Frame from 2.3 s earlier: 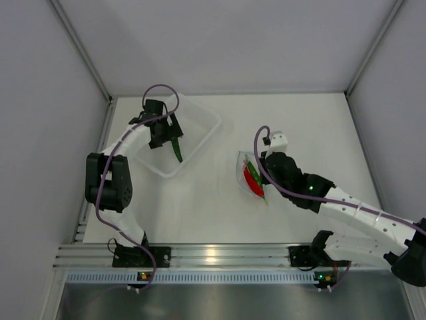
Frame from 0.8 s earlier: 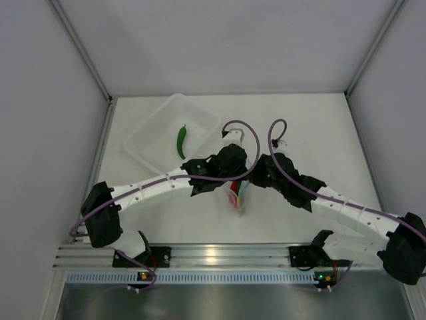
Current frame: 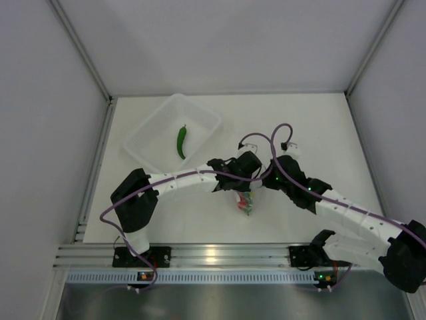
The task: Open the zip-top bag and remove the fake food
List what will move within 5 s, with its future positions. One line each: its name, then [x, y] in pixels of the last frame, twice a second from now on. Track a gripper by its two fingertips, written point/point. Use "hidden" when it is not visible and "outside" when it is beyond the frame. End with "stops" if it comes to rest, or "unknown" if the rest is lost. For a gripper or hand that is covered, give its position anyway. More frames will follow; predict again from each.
clear zip-top bag with blue seal: [247, 192] [250, 191] [249, 191] [248, 190] [245, 187] [241, 182] [238, 177] [234, 178] [228, 178] [241, 172] [255, 162]
red chili pepper: [243, 199] [244, 197] [242, 195] [241, 192] [239, 186] [237, 177] [234, 171] [232, 171] [227, 169] [232, 176] [224, 172]
green chili pepper: [248, 197] [249, 195] [248, 194] [248, 193] hidden hidden [236, 169] [231, 169] [222, 169] [235, 165] [253, 159]
robot's left gripper: [244, 186]/[245, 186] [239, 196]/[244, 198] [235, 197]/[244, 200] [236, 196]/[244, 198] [234, 188]/[243, 189] [235, 182]/[244, 181] [235, 183]/[242, 181] [229, 184]/[236, 182] [228, 177]/[234, 174] [241, 196]/[247, 194] [224, 180]/[231, 180]
robot's right gripper: [262, 175]/[262, 175] [265, 176]/[266, 176] [263, 179]/[264, 179] [263, 181]/[263, 181] [252, 180]/[252, 180] [248, 181]/[248, 181] [250, 182]/[250, 182] [245, 182]/[245, 182] [235, 188]/[235, 188] [253, 175]/[253, 175] [268, 168]/[268, 168]

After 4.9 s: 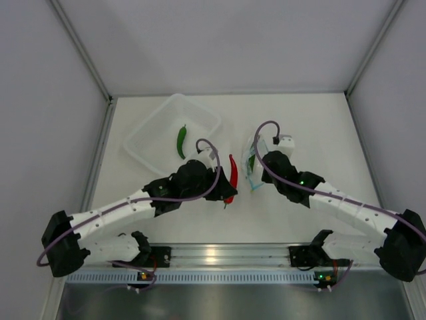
clear zip-top bag with blue seal: [254, 162] [256, 163] [257, 163] [252, 165] [240, 173] [233, 180] [231, 180] [232, 182] stops
red chili pepper: [232, 180] [188, 140] [168, 144] [164, 147] stops
green chili pepper: [252, 159] [254, 160] [255, 160] [251, 164] [238, 171] [230, 178] hidden hidden [228, 182] stops
robot's left gripper: [229, 191]/[236, 192] [182, 145]/[190, 143] [158, 146]/[172, 142] [168, 141]/[185, 135] [222, 157]/[234, 159] [238, 175]/[240, 176] [232, 178]/[233, 178] [227, 178]/[231, 178] [220, 178]/[227, 179] [217, 181]/[228, 183] [221, 185]/[229, 186]
robot's right gripper: [266, 168]/[266, 168] [267, 168]/[268, 168] [267, 168]/[268, 168] [260, 170]/[260, 170] [247, 174]/[247, 174] [237, 181]/[237, 181] [236, 179]/[237, 179] [238, 182]/[238, 182] [241, 179]/[241, 179] [245, 179]/[245, 179] [250, 182]/[250, 182]

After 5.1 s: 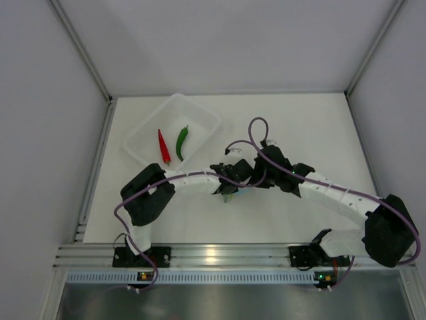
clear zip-top bag with blue seal: [236, 183] [235, 183] [237, 180] [243, 179] [243, 179] [240, 179] [236, 178] [232, 178] [228, 180] [231, 178] [245, 169]
green chili pepper: [230, 185] [230, 185] [238, 181] [241, 182] [240, 182] [236, 178] [234, 173] [230, 172] [226, 173] [228, 178] [233, 186]
robot's left gripper: [223, 184]/[230, 186] [225, 186]/[233, 187] [236, 184]/[244, 185] [238, 187]/[245, 189] [239, 188]/[246, 190] [232, 181]/[240, 181] [231, 176]/[239, 173] [229, 177]/[236, 174] [224, 176]/[230, 172] [226, 178]/[231, 175] [240, 198]/[245, 196]
robot's right gripper: [250, 182]/[250, 182] [243, 182]/[244, 182] [245, 178]/[245, 178] [253, 170]/[253, 170] [255, 167]/[255, 167] [241, 182]/[241, 182] [245, 183]/[245, 183] [239, 186]/[240, 186] [233, 190]/[233, 190] [238, 187]/[238, 187] [252, 170]/[252, 170]

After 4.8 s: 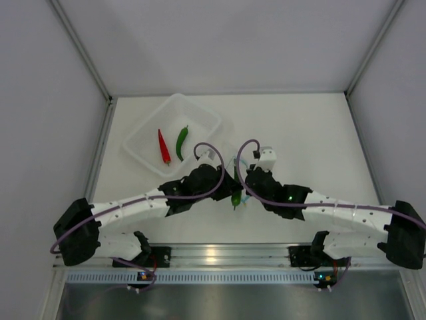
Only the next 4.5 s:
clear zip-top bag with blue seal: [240, 173] [253, 163] [252, 170] [265, 165] [277, 160] [287, 154] stops
green chili pepper: [236, 187] [229, 186] [182, 135] [173, 138] [169, 139] stops
robot's left gripper: [236, 190]/[242, 187] [227, 191]/[234, 191] [179, 140]/[186, 137] [166, 139]/[181, 131] [162, 143]/[181, 134] [142, 155]/[164, 148] [129, 169]/[152, 160] [122, 169]/[146, 160] [125, 170]/[149, 164] [128, 174]/[152, 172]
robot's right gripper: [248, 178]/[248, 178] [260, 165]/[260, 165] [257, 171]/[258, 171] [268, 170]/[268, 170] [293, 157]/[293, 157] [286, 148]/[286, 148] [266, 148]/[285, 143] [293, 145]/[322, 146] [318, 161]/[348, 163] [322, 168]/[352, 169]

